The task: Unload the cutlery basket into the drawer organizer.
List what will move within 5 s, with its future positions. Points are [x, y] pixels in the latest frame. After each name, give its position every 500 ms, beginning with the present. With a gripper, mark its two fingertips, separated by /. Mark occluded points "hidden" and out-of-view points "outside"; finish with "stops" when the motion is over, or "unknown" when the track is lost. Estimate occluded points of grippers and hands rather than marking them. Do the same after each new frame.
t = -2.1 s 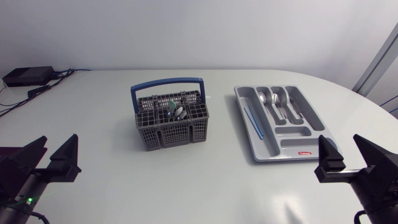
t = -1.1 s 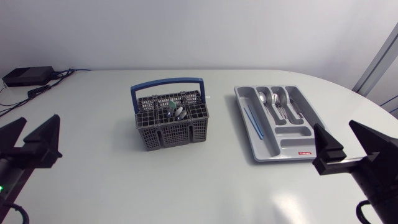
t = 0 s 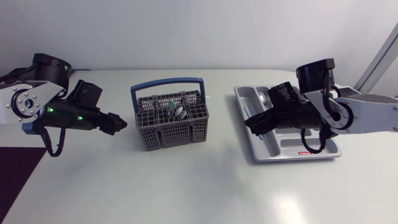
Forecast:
gray cutlery basket with blue handle: [172, 118] [172, 119] [172, 119] [172, 127] [173, 130] [172, 133] stops
small metal spoon: [170, 119] [171, 120] [171, 120] [168, 129] [171, 133] [170, 135] stops
green plastic spoon: [173, 114] [173, 115] [173, 115] [172, 123] [175, 127] [174, 130] [174, 131] stops
robot's left gripper: [115, 126]/[128, 130] [130, 134]/[134, 135] [138, 131]/[141, 132] [135, 132]/[138, 133] [136, 143]/[139, 145] [132, 143]/[137, 146] [117, 133]/[132, 141] [113, 135]/[130, 146] [109, 134]/[128, 149] [132, 125]/[153, 149] [153, 127]/[173, 150]
robot's right gripper: [244, 124]/[260, 117] [218, 110]/[219, 109] [206, 121]/[206, 121] [204, 142]/[204, 142] [211, 140]/[211, 140] [210, 141]/[210, 141] [216, 135]/[228, 128] [222, 137]/[241, 128] [191, 138]/[214, 131] [190, 141]/[213, 132] [211, 142]/[233, 134]

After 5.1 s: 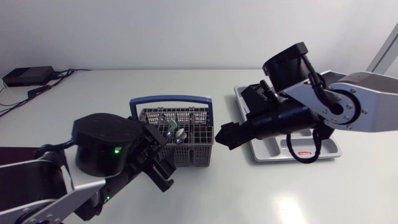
robot's left gripper: [154, 130]/[173, 153] [156, 124]/[176, 146] [161, 118]/[183, 140] [153, 119]/[175, 142] [157, 123]/[172, 138] [164, 130]/[169, 135] [164, 130]/[165, 131] [163, 128]/[163, 129] [160, 121]/[160, 121] [158, 117]/[158, 117] [150, 116]/[150, 116]
robot's right gripper: [214, 141]/[236, 133] [218, 136]/[240, 129] [219, 138]/[241, 130] [220, 138]/[241, 130] [222, 138]/[243, 131] [225, 142]/[246, 135] [227, 144]/[247, 137] [227, 143]/[247, 136] [227, 143]/[247, 137] [227, 146]/[247, 139] [226, 147]/[245, 140]

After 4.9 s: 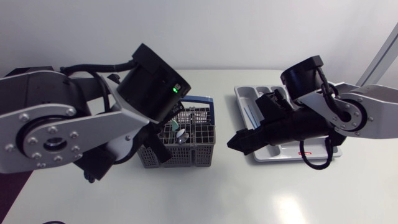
small metal spoon: hidden [161, 110] [170, 105] [193, 119] [207, 125] [215, 128] [216, 128] [218, 130] [217, 139] [271, 140] [298, 144]
robot's left gripper: [151, 117]/[151, 117] [144, 106]/[144, 106] [144, 85]/[144, 85] [173, 111]/[173, 111] [185, 114]/[185, 114] [193, 116]/[193, 116] [192, 116]/[192, 116] [193, 117]/[194, 118] [182, 101]/[201, 112] [158, 81]/[180, 96] [155, 99]/[174, 119]
robot's right gripper: [226, 147]/[246, 140] [224, 150]/[243, 140] [213, 141]/[235, 116] [203, 146]/[224, 114] [199, 137]/[211, 119] [202, 131]/[207, 123] [205, 129]/[208, 124] [209, 127]/[210, 126] [213, 140]/[213, 139] [264, 141]/[264, 140] [294, 147]/[294, 147]

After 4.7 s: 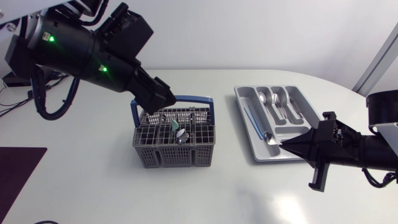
small metal spoon: [286, 146] [305, 142] [303, 149] [302, 153] stops
robot's left gripper: [156, 91]/[176, 109] [156, 104]/[174, 125] [158, 123]/[171, 148] [157, 121]/[171, 151] [155, 105]/[156, 145] [165, 122]/[152, 155] [176, 119]/[162, 143] [177, 122]/[169, 134] [175, 126]/[172, 131] [173, 127]/[173, 127] [169, 122]/[169, 122]
robot's right gripper: [278, 147]/[278, 146] [300, 144]/[300, 144] [300, 151]/[300, 150] [304, 156]/[304, 138] [301, 163]/[302, 134] [287, 170]/[287, 138] [275, 177]/[275, 144] [274, 179]/[275, 145] [274, 182]/[275, 148] [274, 186]/[276, 152] [273, 187]/[274, 151]

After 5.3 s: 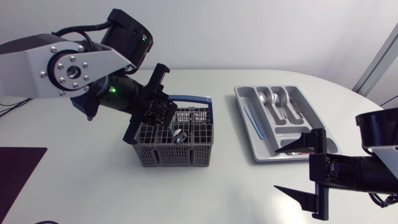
green plastic spoon: [170, 126] [169, 113] [183, 106] [197, 99] [211, 95] [226, 108] [230, 109] [229, 114] [230, 114] [243, 117] [293, 136]
robot's left gripper: [169, 119]/[169, 119] [167, 107]/[166, 107] [165, 96]/[165, 96] [172, 84]/[172, 85] [199, 88]/[199, 88] [211, 102]/[211, 102] [212, 101]/[212, 101] [211, 108]/[211, 108] [210, 109]/[211, 110] [181, 72]/[206, 77] [165, 80]/[182, 100]
robot's right gripper: [273, 189]/[275, 153] [273, 193]/[275, 156] [273, 193]/[275, 156] [263, 169]/[275, 134] [243, 140]/[265, 110] [227, 116]/[244, 97] [221, 114]/[231, 103] [221, 112]/[225, 107] [221, 113]/[222, 111] [238, 118]/[239, 116] [283, 139]/[284, 137]

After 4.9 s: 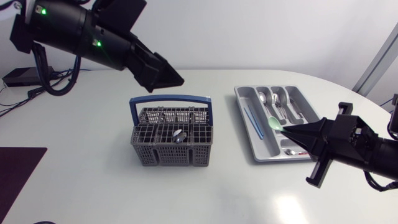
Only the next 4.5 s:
green plastic spoon: [290, 134] [303, 142] [308, 140] [307, 144] [307, 149] stops
robot's left gripper: [165, 73]/[184, 90] [162, 102]/[171, 129] [158, 115]/[158, 147] [159, 121]/[153, 154] [166, 128]/[168, 161] [167, 127]/[176, 149] [171, 131]/[178, 145] [169, 130]/[178, 146] [171, 133]/[179, 146] [171, 132]/[178, 143]
robot's right gripper: [280, 132]/[281, 130] [294, 143]/[294, 142] [302, 142]/[302, 141] [301, 151]/[300, 144] [302, 151]/[304, 133] [300, 150]/[306, 130] [295, 153]/[302, 130] [291, 154]/[298, 131] stops

